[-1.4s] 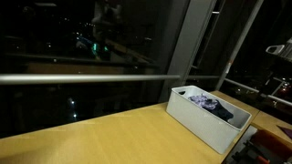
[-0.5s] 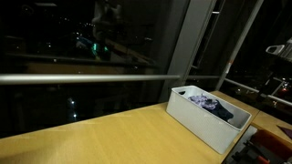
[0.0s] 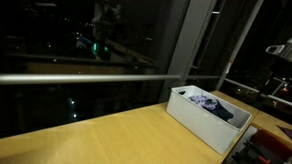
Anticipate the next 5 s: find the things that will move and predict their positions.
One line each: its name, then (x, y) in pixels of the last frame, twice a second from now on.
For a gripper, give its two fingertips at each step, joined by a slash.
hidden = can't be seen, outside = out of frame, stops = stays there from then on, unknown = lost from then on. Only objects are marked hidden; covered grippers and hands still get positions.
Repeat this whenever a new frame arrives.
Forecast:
dark navy garment: (218, 113) (218, 113) (218, 113) (218, 113) (218, 113) (218, 113) (217, 112) (214, 113) (215, 111) (215, 105) (215, 96)
purple patterned garment: (203, 103) (203, 103) (203, 103) (203, 103) (203, 103) (203, 103) (200, 104) (199, 106) (200, 102) (199, 90) (195, 70)
gripper: (260, 95)/(259, 101) (260, 95)/(259, 101) (260, 95)/(259, 101) (260, 97)/(259, 103) (250, 92)/(251, 98) (223, 91)/(223, 97) (203, 105)/(202, 112) (197, 117)/(196, 123) (200, 114)/(200, 115) (209, 94)/(209, 94) (212, 69)/(212, 69)

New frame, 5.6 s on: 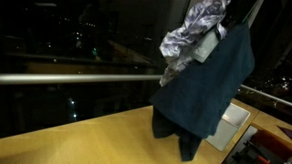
dark navy garment: (204, 92) (199, 103) (179, 111) (179, 126) (178, 133) (175, 142) stops
purple patterned garment: (189, 39) (165, 41) (168, 75) (166, 93) (172, 97) (168, 118) (167, 123) stops
peach garment: (216, 121) hidden (216, 121) (216, 121) (216, 121) (216, 121) (216, 121) (216, 121) (216, 121) (212, 113) (207, 105)
gripper: (219, 28)/(219, 28) (202, 24)/(202, 24) (187, 73)/(187, 73) (184, 92)/(184, 92) (189, 86)/(192, 89) (206, 73)/(213, 79) (205, 88)/(213, 95) (197, 110)/(204, 118) (195, 116)/(201, 124) (197, 116)/(199, 120) (203, 105)/(203, 106)

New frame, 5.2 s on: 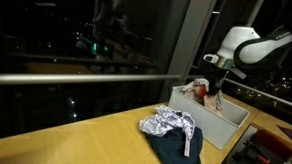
peach garment: (205, 102) (196, 90) (186, 79) (178, 73) (175, 94) (172, 118) (170, 141) stops
light grey garment: (203, 90) (199, 64) (195, 37) (190, 22) (180, 51) (167, 90) (151, 134) (147, 134) stops
red plush vegetable: (200, 92) (197, 62) (193, 33) (188, 16) (179, 48) (160, 96) (134, 155) stops
gripper: (204, 95)/(205, 96) (208, 63)/(209, 64) (202, 26)/(203, 27) (193, 19)/(194, 20) (181, 63)/(183, 64) (177, 77)/(182, 79) (185, 72)/(194, 77) (201, 80)/(213, 88) (202, 90)/(216, 98) (197, 97)/(210, 104) (187, 97)/(200, 104)

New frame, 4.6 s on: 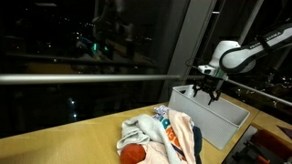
pink shirt: hidden hidden hidden hidden (192, 101) (192, 87) (196, 62) (203, 49) (172, 72) (154, 101) (142, 123)
gripper: (195, 97)/(209, 104) (185, 97)/(197, 104) (175, 103)/(186, 110) (181, 108)/(185, 110) (193, 94)/(193, 95) (201, 69)/(201, 69) (213, 28)/(214, 28) outside outside (199, 23)/(209, 27) (212, 57)/(228, 63)

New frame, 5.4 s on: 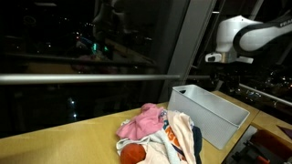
small white sock: hidden hidden hidden hidden (216, 110) (211, 93) (199, 66) (186, 70) (174, 94) (163, 118) (160, 123)
gripper: (216, 87)/(229, 94) (217, 116)/(229, 125) (220, 124)/(232, 133) (224, 126)/(231, 132) (219, 118)/(219, 118) (208, 92)/(208, 93) (197, 64)/(197, 65) (183, 50)/(188, 54) (177, 52)/(190, 62) (171, 78)/(186, 89) (163, 103)/(178, 114)

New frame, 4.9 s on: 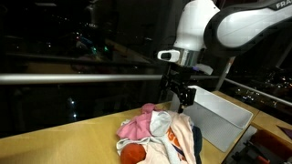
dark navy garment: (175, 144) (175, 144) (175, 144) (181, 144) (185, 145) (187, 145) stops
purple patterned garment: (167, 123) (167, 123) (171, 126) (178, 127) (185, 124) (192, 120) (198, 115) (205, 111) (200, 118) stops
peach garment: (171, 141) (171, 141) (168, 144) (174, 144) (184, 136) (197, 123) (209, 111) (242, 80) (268, 58) (265, 45) (245, 51)
light grey garment: (147, 136) (147, 136) (147, 140) (154, 138) (169, 124) (189, 104) (209, 84) (242, 53) (270, 32) (266, 20) (243, 31)
red plush vegetable: (133, 154) (133, 154) (134, 154) (140, 150) (146, 151) (150, 154) (155, 157) stops
pink shirt: (142, 123) (142, 123) (139, 123) (148, 122) (166, 108) (186, 88) (207, 68) (242, 39) (271, 20) (265, 12) (245, 22)
small white sock: (160, 123) (159, 124) (155, 128) (164, 124) (183, 108) (205, 85) (227, 62) (262, 30) (289, 12) hidden (260, 8)
gripper: (164, 100)/(179, 111) (154, 115)/(168, 127) (150, 131)/(161, 141) (160, 129)/(164, 133) (178, 133)/(181, 136) (196, 110)/(199, 114) (218, 70)/(222, 74) (253, 44)/(256, 46) (289, 20)/(290, 21) (280, 10)/(282, 11) (250, 27)/(252, 28)

